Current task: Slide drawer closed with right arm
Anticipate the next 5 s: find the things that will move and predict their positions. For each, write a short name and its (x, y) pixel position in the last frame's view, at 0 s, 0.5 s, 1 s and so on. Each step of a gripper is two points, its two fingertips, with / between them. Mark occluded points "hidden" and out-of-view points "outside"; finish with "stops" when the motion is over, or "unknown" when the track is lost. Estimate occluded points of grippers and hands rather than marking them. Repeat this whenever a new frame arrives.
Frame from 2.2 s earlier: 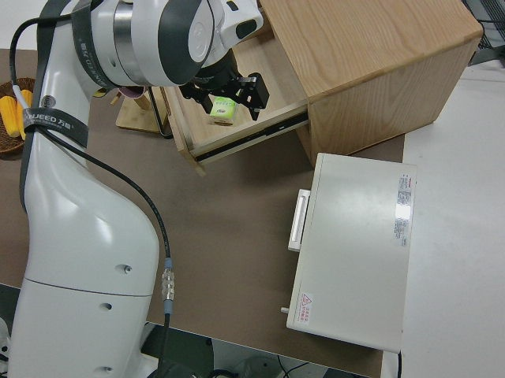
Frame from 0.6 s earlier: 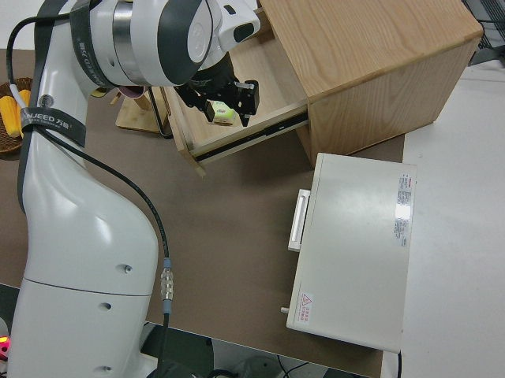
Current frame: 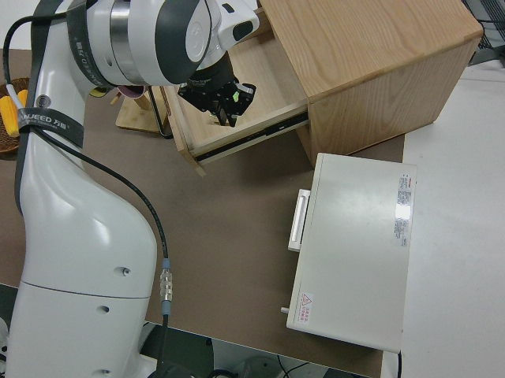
wooden drawer with black handle: (229, 91) (229, 91) (229, 91) (229, 91) (229, 91) (229, 91) (229, 91) (229, 91) (229, 91) (234, 89) (244, 85)
small green carton: (225, 106) (225, 106) (225, 106) (225, 106) (225, 106) (225, 106) (225, 106) (225, 106) (225, 106) (230, 104) (239, 101)
black robot gripper: (223, 124)/(232, 126) (197, 122)/(204, 124) (171, 120)/(177, 122) (149, 119)/(153, 120) (139, 120)/(142, 119) (128, 121)/(132, 119) (126, 122)/(130, 119) (135, 123)/(139, 120) (144, 124)/(148, 122) (153, 122)/(158, 120) (163, 119)/(168, 117)

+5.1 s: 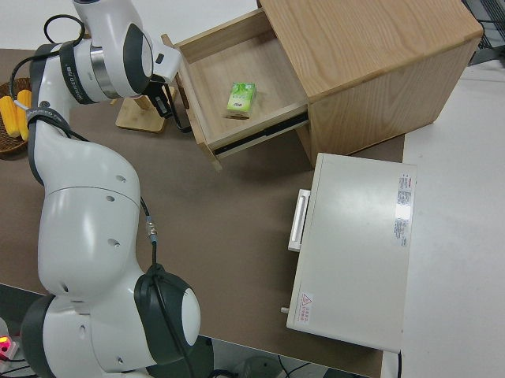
wooden drawer with black handle: (246, 84) (275, 72) (304, 61) (325, 52) (332, 49) (339, 46) stops
black robot gripper: (166, 118)/(170, 116) (196, 115)/(201, 113) (227, 112)/(232, 110) (250, 111)/(255, 109) (258, 114)/(263, 111) (266, 116)/(272, 114) (236, 114)/(241, 113) (204, 112)/(208, 111) (184, 117)/(190, 117) (177, 124)/(190, 126) (174, 127)/(202, 130)

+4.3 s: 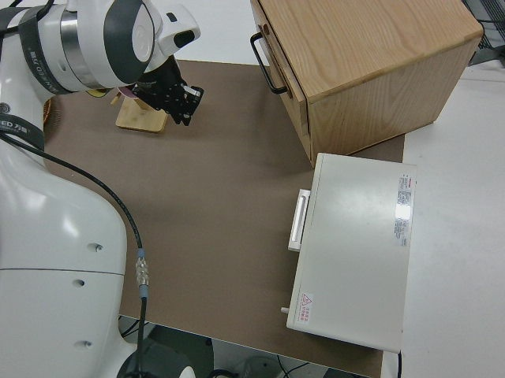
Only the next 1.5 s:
black robot gripper: (178, 124)/(186, 125) (175, 126)/(198, 128) (172, 128)/(210, 132) (170, 130)/(218, 134)

